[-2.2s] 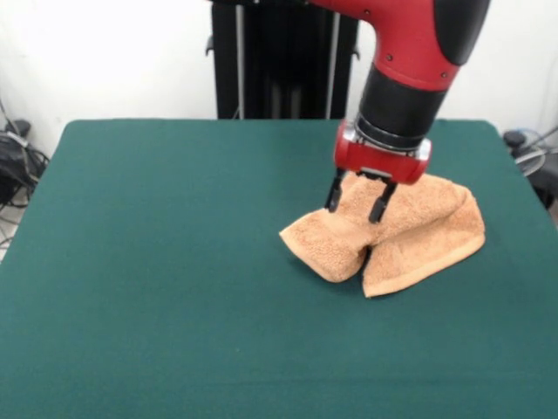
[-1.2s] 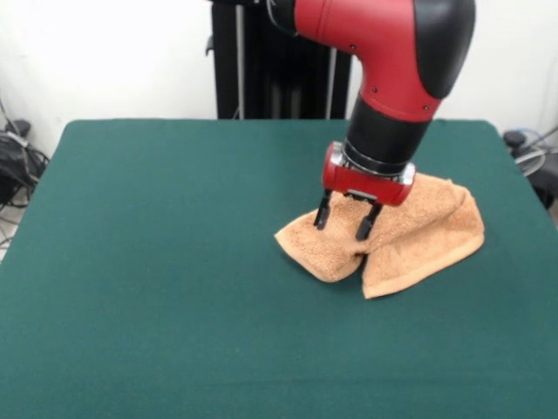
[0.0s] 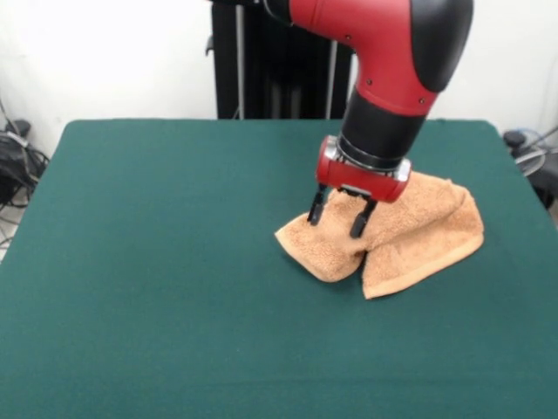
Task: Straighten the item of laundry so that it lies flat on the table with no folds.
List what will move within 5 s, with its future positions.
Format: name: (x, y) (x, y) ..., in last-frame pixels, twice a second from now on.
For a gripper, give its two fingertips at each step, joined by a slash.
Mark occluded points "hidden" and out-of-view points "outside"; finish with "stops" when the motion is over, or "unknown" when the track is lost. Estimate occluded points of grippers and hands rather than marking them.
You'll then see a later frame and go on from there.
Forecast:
gripper: (348, 236)/(317, 226) (359, 224)/(326, 215) (367, 230)/(333, 221) (370, 256)/(335, 247) (363, 269)/(330, 260) (358, 275)/(325, 265) (346, 265)/(313, 255) (343, 250)/(311, 240) (340, 250)/(308, 240) (335, 261)/(302, 250) (351, 264)/(318, 253)

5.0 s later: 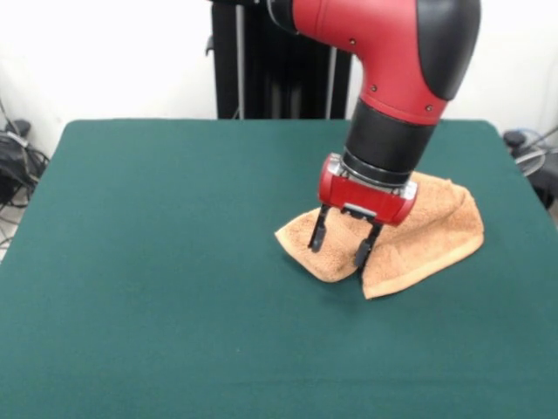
gripper: (351, 264)/(318, 253) (368, 265)/(335, 255) (372, 265)/(338, 254) (356, 267)/(323, 256) (353, 269)/(320, 259) (359, 259)/(328, 249) (363, 252)/(332, 243) (362, 252)/(333, 243) (348, 247)/(348, 247) (348, 246)/(348, 246) (351, 229)/(351, 229)

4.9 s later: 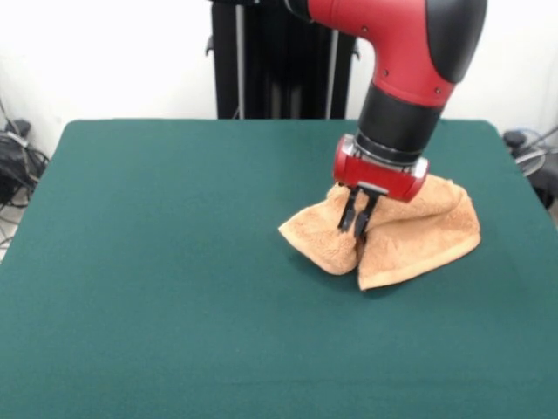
orange towel: (389, 225) (395, 208) (382, 203) (357, 206) (346, 203) (343, 197) (340, 191) (338, 185) (333, 181) (326, 171) (321, 161)
gripper: (349, 235)/(349, 235) (361, 189)/(361, 189) (348, 166)/(348, 166) (307, 162)/(307, 162) (292, 153)/(292, 153) (298, 136)/(298, 136) (310, 112)/(310, 112) (315, 97)/(315, 97) (307, 93)/(307, 93) (296, 76)/(296, 76) (288, 67)/(288, 67)

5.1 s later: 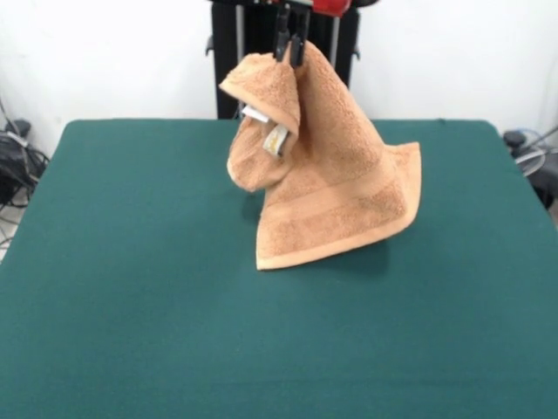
orange towel: (320, 160) (316, 155) (310, 170) (308, 181) (304, 182) (302, 182) (300, 187) (297, 198) (297, 203) stops
gripper: (288, 67)/(288, 67) (284, 59)/(284, 59) (273, 87)/(273, 87) (265, 114)/(265, 114) (249, 117)/(249, 117) (244, 119)/(244, 119) (246, 123)/(246, 123) (237, 144)/(237, 144) (231, 166)/(231, 166) (238, 165)/(238, 165) (244, 163)/(244, 163)

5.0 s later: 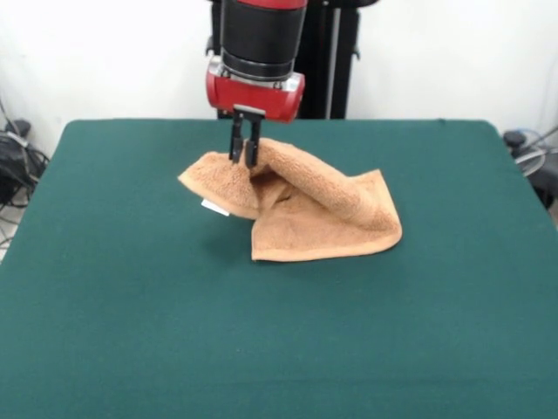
orange towel: (299, 203) (300, 203) (302, 202) (303, 202) (300, 203) (289, 210) stops
gripper: (244, 163)/(244, 163) (252, 164)/(251, 164) (280, 168)/(247, 162) (280, 169)/(247, 163) (280, 167)/(247, 160) (289, 159)/(255, 153) (284, 162)/(249, 156) (292, 165)/(258, 161) (302, 169)/(267, 165) (308, 180)/(274, 177) (320, 153)/(286, 151)

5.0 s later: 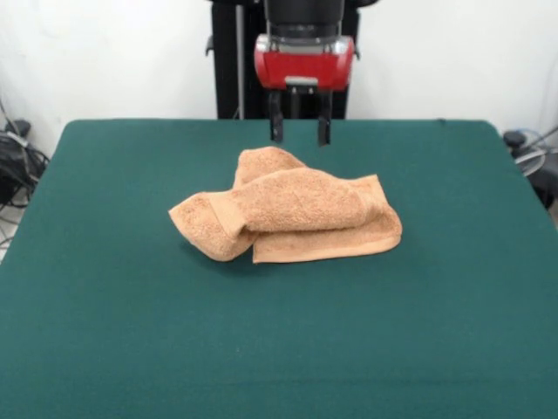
gripper: (321, 147)/(287, 145) (303, 103)/(269, 102) (305, 108)/(270, 106) (339, 113)/(304, 112) (330, 115)/(297, 114) (346, 127)/(314, 127) (356, 135)/(325, 136) (346, 138)/(316, 138) (322, 143)/(293, 142) (315, 149)/(285, 148) (306, 162)/(277, 160)

